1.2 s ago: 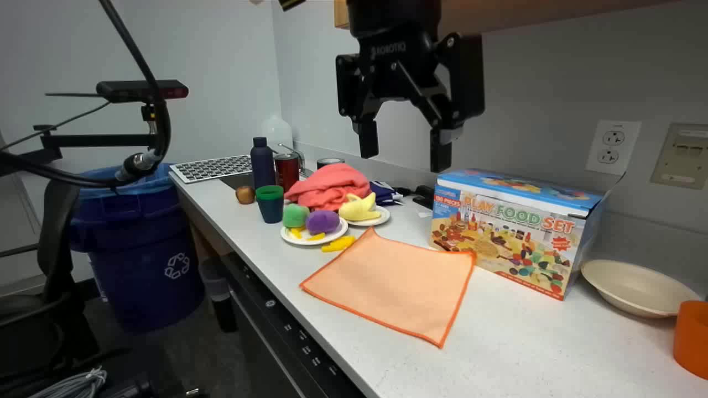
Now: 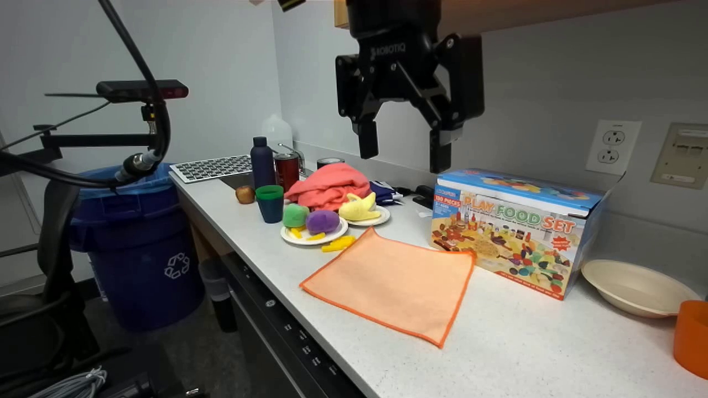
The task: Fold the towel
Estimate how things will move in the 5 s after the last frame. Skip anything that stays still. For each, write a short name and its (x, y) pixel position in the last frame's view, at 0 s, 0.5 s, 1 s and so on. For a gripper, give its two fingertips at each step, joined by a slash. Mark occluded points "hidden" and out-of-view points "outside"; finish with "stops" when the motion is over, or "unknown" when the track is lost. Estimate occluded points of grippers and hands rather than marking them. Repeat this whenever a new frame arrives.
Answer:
gripper: (442, 170)/(375, 158) (454, 169)/(394, 157) (414, 198)/(371, 183) (410, 205)/(369, 190) (413, 217)/(373, 201) (397, 218)/(360, 205) (385, 227)/(350, 217) (386, 225)/(351, 215) (387, 225)/(356, 213) (385, 237)/(358, 224) (382, 235)/(367, 227)

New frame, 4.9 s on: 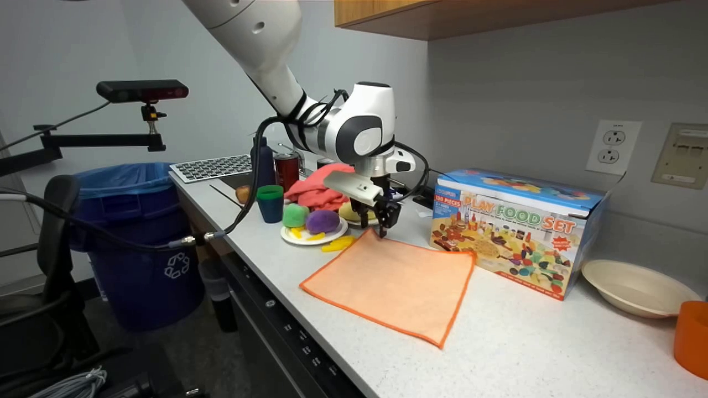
orange towel: (392, 284) (392, 284) (393, 284) (395, 288) (398, 294) stops
gripper: (382, 236)/(365, 227) (380, 231)/(378, 230) (388, 230)/(387, 229) (401, 229)/(401, 229) (404, 269)/(404, 269) (418, 294)/(418, 293) (424, 293)/(416, 269) (416, 284)/(400, 248) (393, 283)/(379, 252) (388, 274)/(373, 246) (384, 268)/(369, 242)

